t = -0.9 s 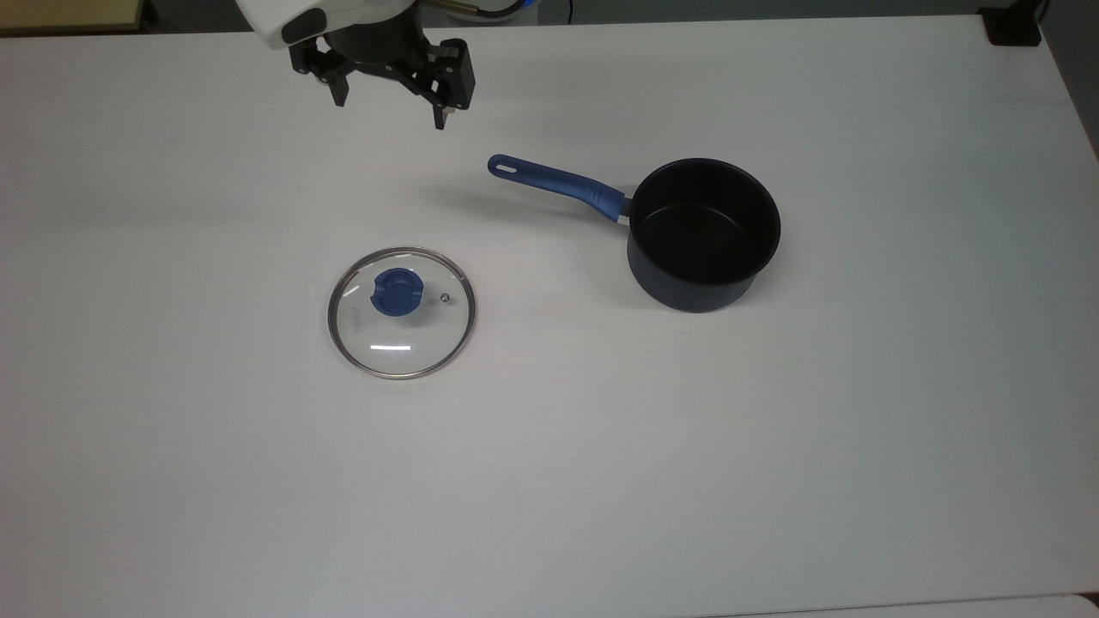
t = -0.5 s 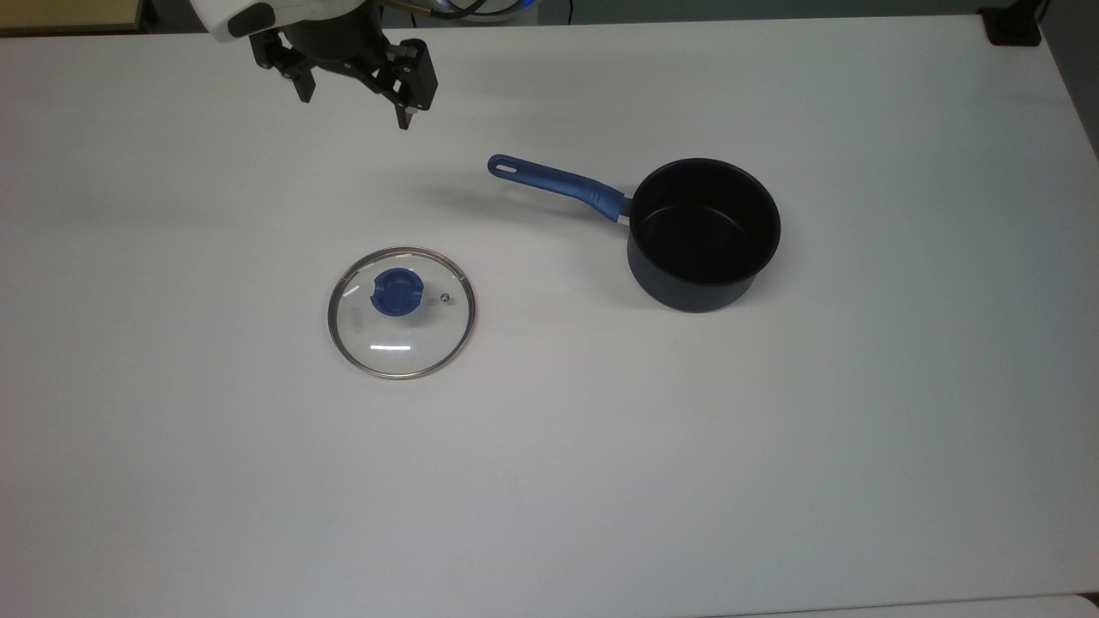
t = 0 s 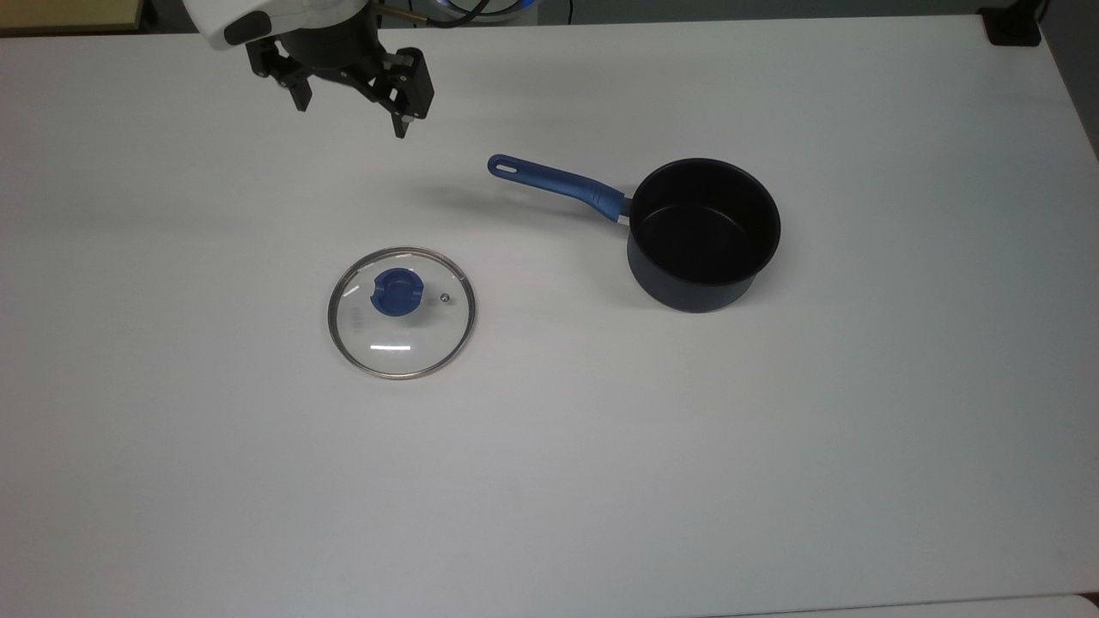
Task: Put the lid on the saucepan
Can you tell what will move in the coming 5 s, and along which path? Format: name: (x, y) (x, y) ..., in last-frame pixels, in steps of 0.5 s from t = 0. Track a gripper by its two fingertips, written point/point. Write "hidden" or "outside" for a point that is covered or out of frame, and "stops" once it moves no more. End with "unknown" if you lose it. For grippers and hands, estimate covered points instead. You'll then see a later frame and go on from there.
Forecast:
glass lid with blue knob: (402, 311) (402, 311) (402, 311) (402, 311) (402, 311) (404, 311) (401, 300) (423, 268) (525, 241) (657, 222) (710, 212)
robot gripper: (300, 110)/(400, 136) (275, 170)/(367, 197) (309, 249)/(394, 271) (350, 285)/(429, 301) (362, 294)/(438, 307) (373, 295)/(426, 307) (368, 283)/(423, 296) (387, 248)/(446, 261) (490, 219)/(552, 228) (632, 199)/(693, 204) (691, 188)/(750, 194)

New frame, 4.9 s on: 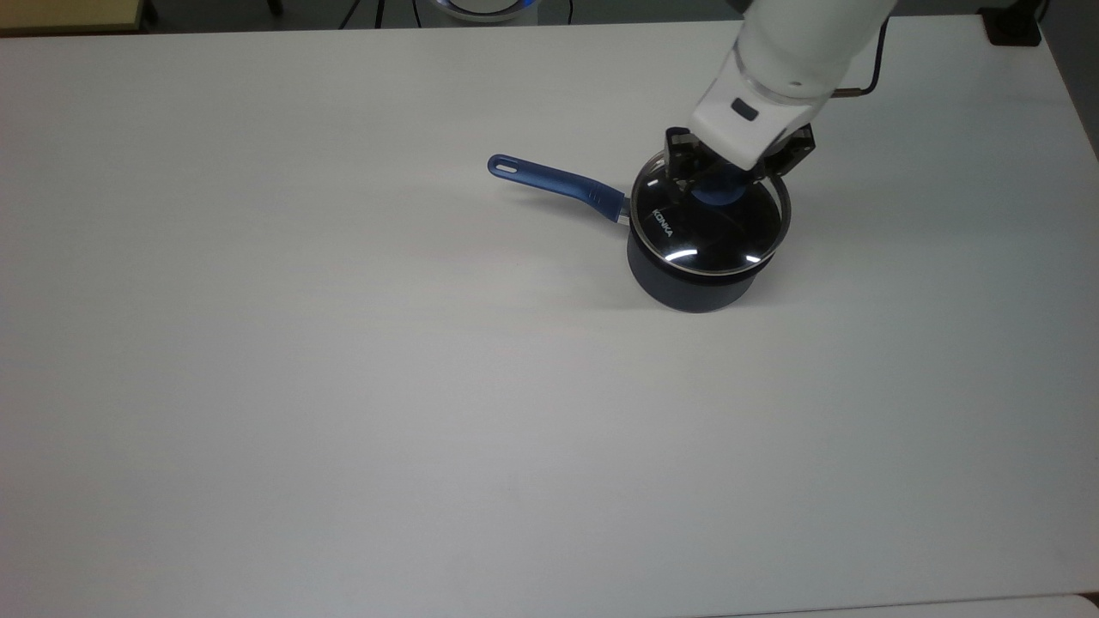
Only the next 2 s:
robot gripper: (690, 185)/(750, 191) (692, 196)/(750, 203) (691, 197)/(755, 205) (679, 189)/(755, 199) (577, 162)/(670, 178)

